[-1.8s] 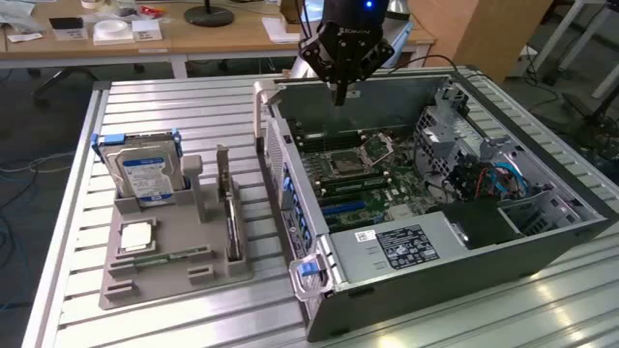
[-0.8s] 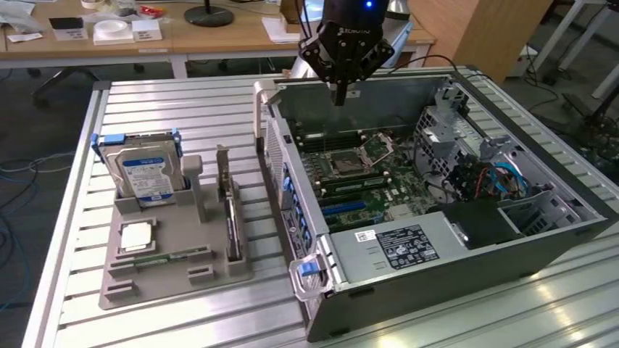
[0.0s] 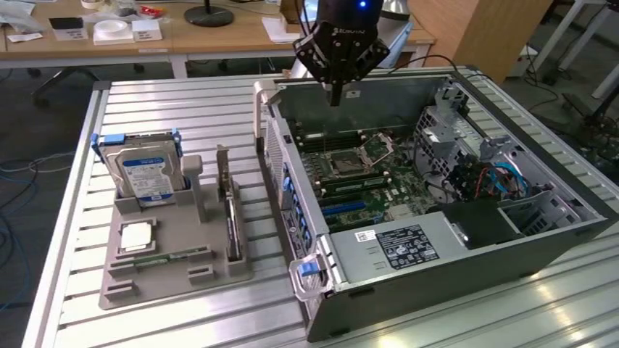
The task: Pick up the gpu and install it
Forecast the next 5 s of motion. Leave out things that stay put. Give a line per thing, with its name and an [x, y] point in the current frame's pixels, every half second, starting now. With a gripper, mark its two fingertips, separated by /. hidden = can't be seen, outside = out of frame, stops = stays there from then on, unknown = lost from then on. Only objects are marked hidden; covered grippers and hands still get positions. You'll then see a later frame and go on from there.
gripper: [332, 102]/[331, 102] [325, 103]/[325, 103] [317, 104]/[316, 104] [306, 104]/[305, 104] [295, 105]/[294, 105] [285, 106]/[285, 106] [275, 107]/[274, 107] [263, 108]/[263, 108] [252, 109]/[252, 109] [240, 110]/[240, 110] [235, 111]/[234, 111]

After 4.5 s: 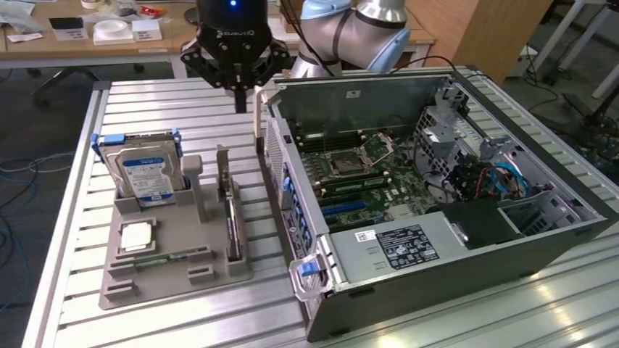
gripper: [240, 110]/[240, 110] [235, 111]/[234, 111] [229, 111]/[228, 111] [226, 113]/[225, 113] [223, 116]/[223, 116] [222, 119]/[221, 119] [220, 121]/[220, 121] [220, 124]/[219, 124] [220, 127]/[220, 127] stops

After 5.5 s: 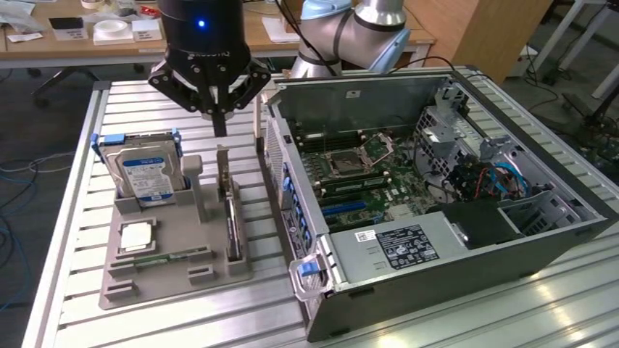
gripper: [221, 133]/[221, 133] [222, 137]/[221, 137] [221, 140]/[221, 140] [219, 142]/[219, 142] [219, 143]/[219, 143] [219, 145]/[218, 145] [216, 146]/[215, 146] stops

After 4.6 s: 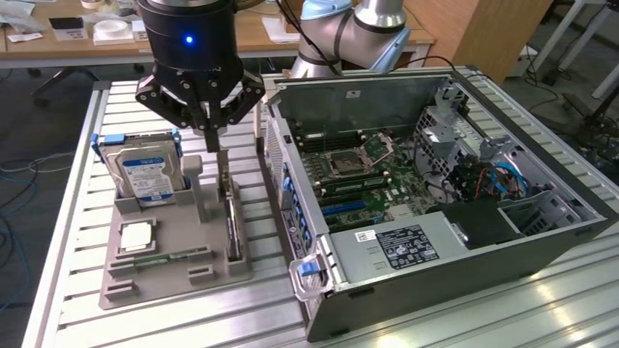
gripper: [214, 148]/[214, 148] [214, 148]/[214, 148] [219, 148]/[209, 149] [225, 147]/[203, 149] [225, 150]/[204, 152] [226, 155]/[205, 157] [227, 160]/[206, 162] [227, 163]/[206, 165] [227, 163]/[206, 165] [227, 167]/[207, 169] [228, 172]/[208, 174]

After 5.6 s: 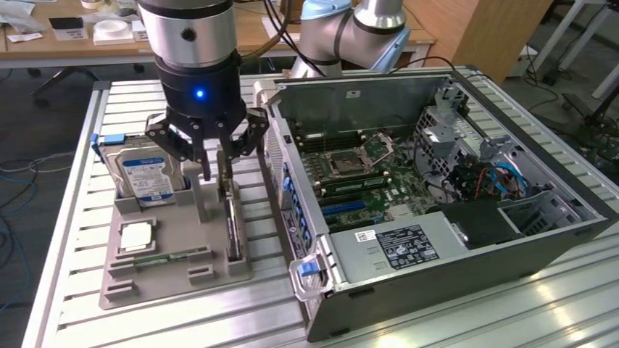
gripper: [229, 174]/[210, 176] [230, 178]/[210, 180] [231, 182]/[211, 184] [233, 185]/[214, 187] [234, 187]/[215, 189] [234, 191]/[216, 193] [235, 195]/[217, 197] [237, 196]/[219, 198] [238, 199]/[220, 201] stops

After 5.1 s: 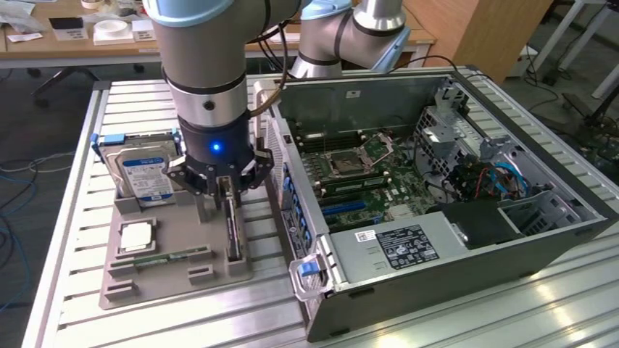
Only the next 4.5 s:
gripper: [238, 203]/[221, 205] [239, 207]/[221, 209] [239, 210]/[222, 212] [239, 212]/[222, 214] stops

